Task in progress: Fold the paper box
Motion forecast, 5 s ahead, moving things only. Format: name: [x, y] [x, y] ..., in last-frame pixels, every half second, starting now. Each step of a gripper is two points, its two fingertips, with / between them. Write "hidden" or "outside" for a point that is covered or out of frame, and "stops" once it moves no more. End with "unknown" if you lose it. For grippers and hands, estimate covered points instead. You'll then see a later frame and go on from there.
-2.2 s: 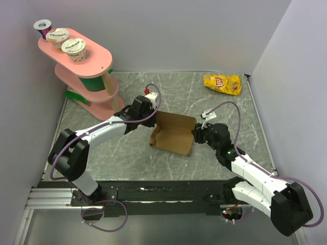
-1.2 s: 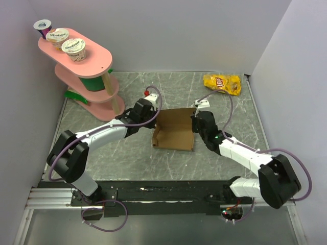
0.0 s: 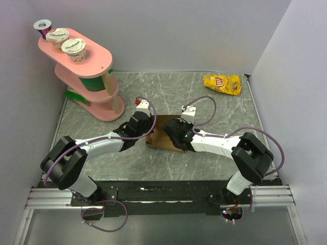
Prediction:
robot's left gripper: [153, 123]/[153, 123] [150, 125]/[150, 125] [150, 127]/[150, 127] [151, 128]/[151, 128] [152, 126]/[152, 126] [152, 126]/[152, 126] [153, 126]/[153, 126] [145, 135]/[157, 137] [142, 138]/[156, 143] [136, 122]/[150, 124] [146, 131]/[156, 132]
robot's right gripper: [187, 126]/[187, 126] [185, 133]/[185, 133] [184, 143]/[185, 143] [171, 149]/[189, 151] [174, 158]/[194, 155] [162, 124]/[181, 118] [164, 110]/[182, 109] [163, 124]/[179, 124] [163, 126]/[180, 126] [164, 128]/[180, 129] [164, 131]/[180, 131]

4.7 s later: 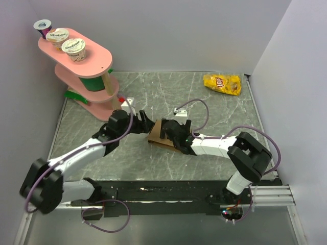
robot's left gripper: [143, 122]/[154, 123] [148, 133]/[155, 133] [149, 135]/[154, 135] [151, 133]/[154, 134] [152, 132]/[155, 132] stops
robot's right gripper: [164, 130]/[181, 130] [164, 131]/[180, 131] [164, 132]/[180, 132] [165, 131]/[181, 132] [167, 133]/[183, 133] [173, 147]/[187, 138] [165, 144]/[174, 130] [163, 143]/[171, 129] [160, 143]/[168, 130] [157, 144]/[167, 131] [161, 139]/[172, 127]

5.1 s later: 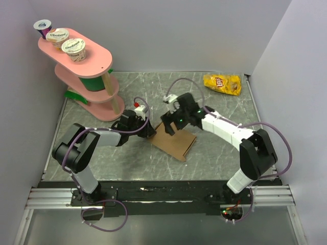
brown cardboard box: [173, 141] [173, 139] [173, 141] [169, 143] [167, 143] [167, 143] [171, 139] [173, 137] [170, 137] [162, 139] [162, 139]
robot's left gripper: [153, 132]/[155, 132] [148, 126]/[159, 128] [140, 125]/[153, 124] [144, 147]/[150, 144] [151, 151]/[153, 149] [154, 149]/[154, 148] [158, 144]/[159, 144] [160, 143]/[161, 143] [159, 142]/[163, 140] [141, 146]/[151, 142] [132, 134]/[142, 130]
robot's right gripper: [166, 132]/[177, 122] [174, 129]/[185, 124] [175, 135]/[186, 133] [173, 138]/[182, 138] [172, 138]/[181, 139] [172, 138]/[181, 139] [172, 134]/[185, 135] [173, 137]/[186, 132] [171, 136]/[183, 133] [169, 137]/[176, 136] [167, 136]/[175, 136]

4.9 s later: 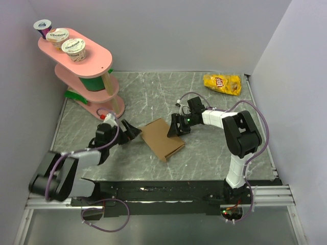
brown cardboard box: [162, 139] [162, 139] [162, 140] [163, 140] [163, 139] [164, 139] [165, 140] [166, 140] [168, 138] [170, 136] [167, 141]
robot's left gripper: [130, 135]/[140, 131] [139, 129]/[144, 127] [136, 128]/[145, 126] [123, 127]/[133, 121] [122, 127]/[132, 121] [122, 126]/[132, 120] [125, 134]/[133, 128] [127, 133]/[135, 128] [127, 133]/[135, 128] [126, 129]/[134, 125] [125, 129]/[134, 126]
robot's right gripper: [168, 136]/[175, 136] [174, 136]/[186, 133] [155, 140]/[167, 128] [144, 149]/[154, 137] [153, 145]/[157, 139] [156, 141]/[158, 138] [158, 139]/[160, 136] [151, 155]/[159, 143] [157, 147]/[160, 143] [160, 143]/[162, 142] [156, 148]/[164, 137]

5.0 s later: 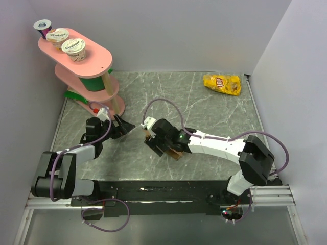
brown cardboard box: [167, 141] [167, 140] [166, 141] [164, 144] [162, 158] [161, 165] [162, 169] [163, 171] stops
robot's left gripper: [125, 130]/[134, 126] [127, 132]/[135, 128] [134, 132]/[142, 129] [144, 134]/[152, 132] [142, 152]/[148, 151] [137, 162]/[146, 158] [143, 159]/[148, 157] [142, 165]/[146, 163] stops
robot's right gripper: [156, 149]/[164, 138] [151, 147]/[161, 133] [158, 147]/[167, 136] [159, 150]/[166, 141] [156, 168]/[162, 157] [155, 180]/[160, 169] [154, 182]/[159, 169] [152, 183]/[157, 170] [153, 183]/[159, 168] [159, 175]/[166, 159] [154, 186]/[159, 167]

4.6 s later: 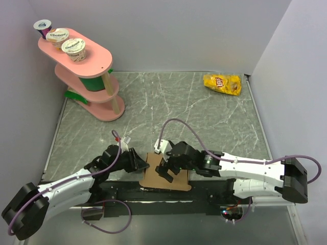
brown cardboard box: [166, 172] [165, 170] [163, 169] [163, 168] [166, 164] [171, 164] [177, 166] [179, 166] [177, 165] [174, 157] [171, 145]
robot's left gripper: [145, 166]/[148, 165] [143, 165]/[146, 163] [141, 165]/[143, 163] [141, 166]/[143, 165] [130, 150]/[139, 144] [123, 124]/[134, 125] [154, 142]/[156, 153] [157, 149]/[154, 160] [161, 151]/[161, 164] [166, 159]/[166, 164] [163, 152]/[165, 157]
robot's right gripper: [159, 175]/[166, 158] [154, 187]/[158, 168] [153, 186]/[156, 169] [156, 178]/[159, 167] [158, 169]/[160, 162] [170, 156]/[173, 150] [175, 165]/[176, 158] [174, 168]/[175, 162] [172, 165]/[172, 160] [172, 164]/[172, 158] [175, 148]/[184, 135]

